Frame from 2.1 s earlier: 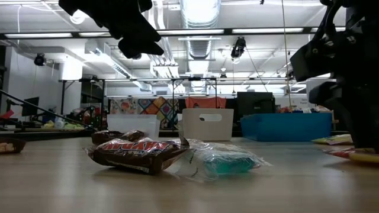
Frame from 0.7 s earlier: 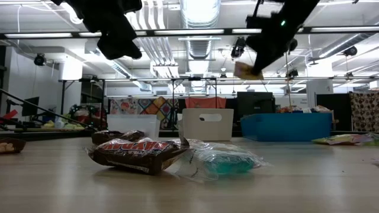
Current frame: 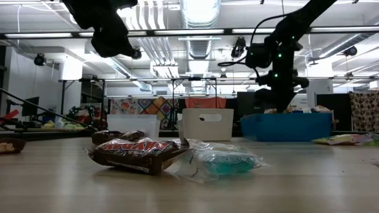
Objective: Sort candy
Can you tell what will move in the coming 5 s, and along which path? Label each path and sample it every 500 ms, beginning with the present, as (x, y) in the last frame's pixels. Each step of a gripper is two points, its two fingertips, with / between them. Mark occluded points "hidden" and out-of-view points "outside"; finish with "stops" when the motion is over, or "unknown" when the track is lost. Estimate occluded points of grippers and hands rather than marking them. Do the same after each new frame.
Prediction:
red gummy ring in clear wrapper: (187, 144) (187, 144) (187, 144) (187, 144) (187, 144) (187, 144) (187, 144) (186, 122) (186, 95) (187, 62) (194, 88)
robot's left gripper: (132, 54)/(126, 37) (129, 49)/(121, 31) (141, 56)/(129, 42) (159, 99)/(144, 100) (176, 127)/(165, 136) (182, 129)/(173, 137) (182, 131)/(173, 138) (184, 146)/(176, 154) (179, 141)/(178, 142) (187, 62)/(187, 62) (193, 89)/(193, 89)
robot's right gripper: (280, 112)/(281, 112) (277, 109)/(281, 107) (263, 83)/(267, 83) (267, 63)/(269, 66) (283, 47)/(284, 52) (290, 56)/(292, 60) (288, 54)/(290, 59) (288, 54)/(289, 59) (287, 53)/(288, 57) (285, 52)/(286, 56) (282, 52)/(283, 56)

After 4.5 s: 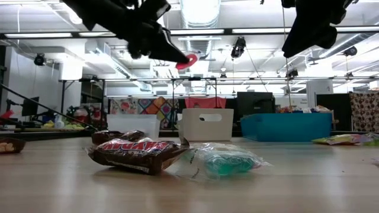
red gummy ring in clear wrapper: (187, 62) (194, 88) (200, 104) (203, 105) hidden hidden hidden hidden hidden hidden hidden
small yellow candy packet: hidden hidden hidden hidden hidden hidden hidden hidden hidden (375, 131) (353, 124)
robot's left gripper: (187, 62)/(187, 62) (193, 89)/(193, 89) (197, 105)/(197, 105) (197, 103)/(198, 104) (194, 73)/(196, 71) (175, 26)/(173, 20) (155, 30)/(154, 25) (152, 33)/(151, 28) (152, 33)/(151, 28) (152, 33)/(151, 28) (157, 38)/(156, 32)
robot's right gripper: (285, 52)/(286, 56) (282, 52)/(283, 56) (282, 53)/(283, 56) (282, 52)/(283, 56) (309, 57)/(310, 63) outside outside outside outside outside (300, 87)/(303, 88)

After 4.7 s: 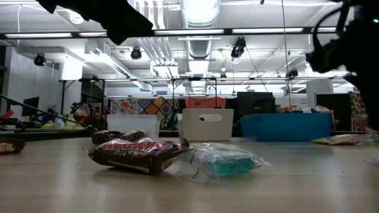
small yellow candy packet: (375, 131) (337, 118) (299, 106) (267, 98) hidden hidden hidden hidden hidden hidden hidden
brown PayDay candy bar: (137, 156) (137, 156) (137, 156) (137, 156) (137, 156) (137, 156) (137, 156) (137, 156) (141, 154) (140, 140) (136, 120)
robot's left gripper: (153, 34)/(152, 28) (159, 40)/(158, 34) (156, 35)/(154, 27) (148, 33)/(145, 24) (130, 37)/(124, 26) (117, 59)/(106, 48) (126, 85)/(107, 71) (146, 134)/(111, 136) (140, 154)/(117, 159) (126, 150)/(114, 151) (130, 78)/(127, 78)
robot's right gripper: (378, 128)/outside (274, 74)/(276, 75) (266, 85)/(269, 85) (259, 95)/(261, 94) (256, 105)/(264, 101) (247, 87)/(255, 89) (266, 56)/(267, 68) (279, 45)/(278, 59) (277, 45)/(277, 59) (277, 45)/(277, 59) (273, 46)/(274, 58)

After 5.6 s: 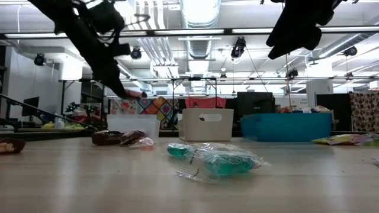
lime green gummy in clear wrapper: (219, 151) (219, 151) (219, 151) (219, 151) (220, 150) (221, 149) (224, 140) (209, 72) (205, 76) hidden hidden
robot's left gripper: (124, 95)/(125, 96) (124, 101)/(125, 103) (133, 91)/(135, 89) (140, 68)/(139, 60) (128, 51)/(125, 40) (127, 48)/(123, 36) (125, 48)/(122, 35) (92, 34)/(83, 10) (31, 11)/outside (17, 5)/outside outside
robot's right gripper: (269, 46)/(271, 58) (269, 46)/(271, 58) (267, 58)/(265, 67) (257, 104)/(247, 106) (240, 138)/(229, 132) (238, 159)/(229, 151) (234, 147)/(233, 147) (218, 69)/(217, 69) (207, 75)/(207, 75) (206, 92)/(209, 92) (201, 81)/(205, 83)

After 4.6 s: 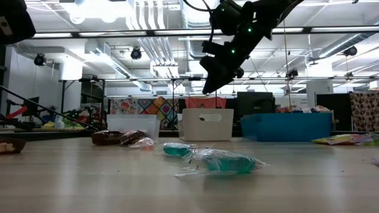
teal gummy in clear wrapper: hidden hidden hidden hidden hidden hidden hidden (142, 20) (152, 30) (158, 35) (164, 40)
robot's left gripper: (15, 4)/outside outside outside outside outside outside outside (133, 29)/(133, 29) (145, 37)/(145, 37) stops
robot's right gripper: (205, 92)/(209, 91) (200, 77)/(204, 79) (197, 60)/(200, 64) (197, 61)/(200, 65) (198, 60)/(200, 64) (200, 61)/(202, 65) (201, 22)/(198, 32) outside (151, 15)/(153, 20) (152, 24)/(153, 24) (161, 28)/(161, 28)

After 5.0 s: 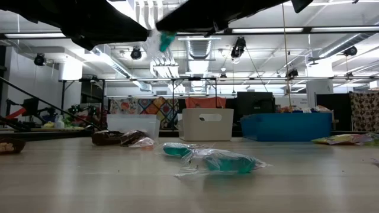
teal gummy in clear wrapper: (164, 40) (183, 65) (202, 90) hidden hidden hidden hidden hidden hidden hidden hidden
brown candy bar with peanut picture: (6, 146) (6, 146) (6, 146) (6, 146) (6, 146) (7, 146) (11, 143) (35, 140) (86, 145) (99, 145) (103, 145)
robot's left gripper: (145, 36)/(145, 34) (131, 45)/(132, 41) (79, 82)/(76, 78) (30, 95)/(22, 92) (19, 122)/outside (10, 148)/outside (14, 145)/outside (33, 116)/(22, 118) (79, 64)/(72, 64) (98, 101)/(85, 103) (103, 141)/(93, 149)
robot's right gripper: (161, 28)/(161, 28) (192, 69)/(192, 69) (201, 87)/(202, 87) (199, 86)/(204, 87) (192, 80)/(197, 83) (191, 80)/(195, 83) (192, 72)/(196, 76) (211, 25)/(212, 32) outside/(227, 1) outside/(234, 2) outside/(234, 6)

